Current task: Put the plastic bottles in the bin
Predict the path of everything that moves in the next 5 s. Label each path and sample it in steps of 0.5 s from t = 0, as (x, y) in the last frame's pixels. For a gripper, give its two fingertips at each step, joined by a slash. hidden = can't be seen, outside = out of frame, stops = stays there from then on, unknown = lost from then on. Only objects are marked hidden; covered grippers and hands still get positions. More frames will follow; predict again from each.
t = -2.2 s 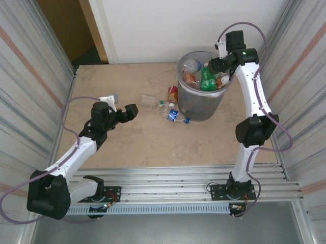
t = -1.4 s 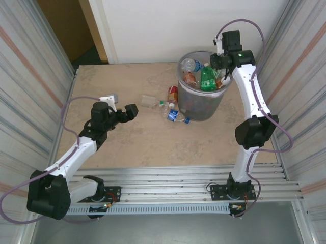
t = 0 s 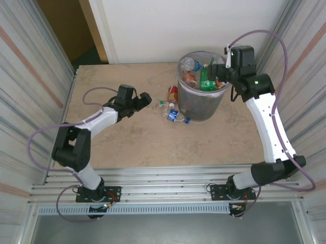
clear square bottle with green neck band: (153, 103) (153, 103) (153, 103) (150, 99) (146, 98) (141, 99) (136, 101) (134, 104) (138, 103) (142, 100) (144, 99)
robot's left gripper: (136, 108)/(149, 100) (143, 107)/(155, 96) (145, 106)/(154, 96) (145, 101)/(150, 93) (141, 98)/(147, 91) (135, 92)/(141, 86) (128, 97)/(134, 92) (129, 103)/(134, 98) (135, 102)/(139, 98) (138, 100)/(141, 95) (139, 100)/(142, 95)
robot's right gripper: (214, 69)/(236, 68) (216, 77)/(238, 77) (214, 79)/(235, 80) (214, 79)/(235, 80) (211, 80)/(232, 80) (188, 86)/(208, 82) (164, 96)/(182, 90) (148, 105)/(163, 100) (140, 110)/(155, 105) (138, 111)/(150, 107) (141, 113)/(148, 110)

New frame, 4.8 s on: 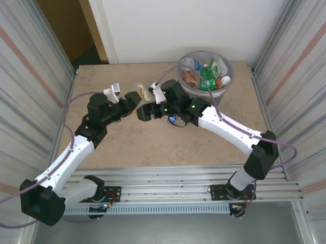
clear square bottle with green neck band: (144, 100) (144, 98) (154, 95) (187, 76) (215, 60) (211, 65) (206, 69) (207, 71) (208, 72) (208, 74) (206, 76)
robot's left gripper: (139, 100)/(143, 96) (139, 99)/(143, 95) (142, 99)/(147, 91) (130, 92)/(139, 90) (131, 94)/(142, 91) (131, 94)/(142, 91) (131, 94)/(142, 91) (133, 95)/(144, 91) stops
robot's right gripper: (138, 113)/(150, 107) (142, 113)/(148, 110) (148, 111)/(154, 109) (189, 80)/(197, 80) (210, 73)/(219, 74) (208, 77)/(216, 76) (208, 82)/(216, 80) (204, 81)/(220, 76) (203, 65)/(220, 61) (199, 59)/(211, 57) (195, 62)/(205, 60)

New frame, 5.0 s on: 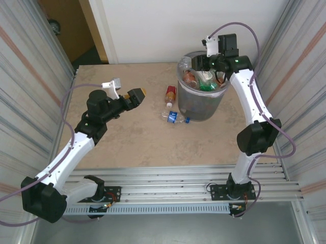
clear Pepsi bottle with blue cap: (175, 117) (175, 117) (175, 117) (175, 117) (175, 117) (175, 117) (175, 119) (172, 128) (176, 111) (195, 81) (221, 60)
robot's left gripper: (134, 95)/(145, 91) (134, 95)/(145, 91) (134, 96)/(145, 92) (117, 105)/(129, 98) (112, 111)/(123, 102) (113, 111)/(124, 103) (113, 112)/(124, 103) (114, 113)/(125, 104) (114, 111)/(125, 103) (115, 105)/(126, 97) (116, 103)/(128, 95)
robot's right gripper: (193, 62)/(203, 60) (192, 64)/(199, 63) (186, 63)/(198, 59) (165, 93)/(179, 85) (160, 120)/(172, 107) (163, 123)/(173, 110) (164, 126)/(172, 113) (163, 128)/(168, 121) (154, 110)/(161, 104) (169, 75)/(179, 69) (215, 52)/(225, 49)

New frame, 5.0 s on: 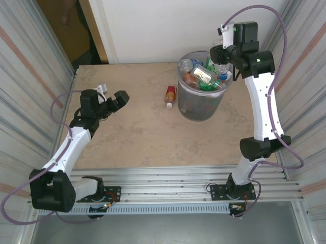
clear Pepsi bottle with blue cap: (221, 60) (214, 64) (211, 66) (211, 67) stops
robot's left gripper: (116, 103)/(128, 95) (119, 104)/(130, 97) (119, 104)/(130, 97) (121, 105)/(132, 97) (124, 105)/(136, 97) (133, 94)/(146, 89) (147, 91)/(160, 88) (158, 89)/(170, 87) (162, 92)/(174, 92) (161, 95)/(174, 96) (162, 98)/(170, 99)
robot's right gripper: (215, 52)/(225, 49) (209, 55)/(218, 52) (200, 57)/(214, 51) (200, 54)/(209, 51) (200, 55)/(206, 53) (200, 55)/(208, 53) (202, 54)/(215, 51) (209, 55)/(227, 53) (214, 66)/(236, 65) (212, 66)/(234, 64) (210, 69)/(231, 68)

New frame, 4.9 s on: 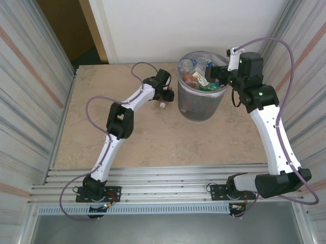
clear Pepsi bottle with blue cap: (209, 69) (210, 69) (210, 69) (210, 69) (210, 69) (213, 68) stops
bottle with red and gold label: (166, 96) (159, 99) (158, 93) (156, 88) (156, 83) (166, 77) (194, 72) (204, 73) (209, 77) (208, 79) (204, 78)
robot's left gripper: (161, 98)/(170, 99) (152, 100)/(161, 100) (145, 86)/(155, 87) (148, 83)/(158, 85) (154, 83)/(163, 86) (166, 76)/(174, 80) (193, 69)/(200, 78) (205, 68)/(210, 78) (207, 72)/(213, 84) (208, 73)/(213, 84) (198, 68)/(209, 82)
robot's right gripper: (210, 68)/(231, 67) (211, 69)/(232, 68) (210, 72)/(231, 72) (198, 77)/(218, 73) (199, 73)/(219, 69) (201, 67)/(221, 65) (215, 63)/(235, 67) (238, 67)/(257, 76) (229, 66)/(247, 74) (221, 69)/(238, 76) (220, 69)/(237, 76)

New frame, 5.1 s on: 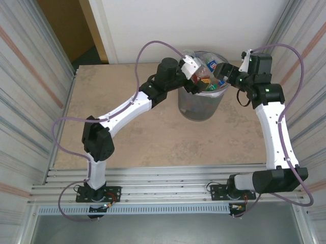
bottle with red and gold label: (202, 77) (199, 79) (197, 79) (196, 79) (196, 80) (195, 81) (195, 81) (194, 81) (194, 81) (196, 81) (197, 82)
robot's left gripper: (196, 65)/(207, 80) (183, 58)/(197, 69) (164, 66)/(181, 73) (158, 68)/(175, 73) (153, 77)/(171, 80) (124, 92)/(142, 90) (119, 96)/(137, 93) stops
robot's right gripper: (218, 70)/(236, 76) (207, 71)/(226, 75) (197, 66)/(217, 67) (190, 59)/(210, 58) (195, 68)/(216, 67) (187, 75)/(209, 73) (190, 76)/(203, 74) (195, 73)/(206, 69) (193, 80)/(208, 74) (188, 74)/(205, 67) (200, 75)/(208, 73)

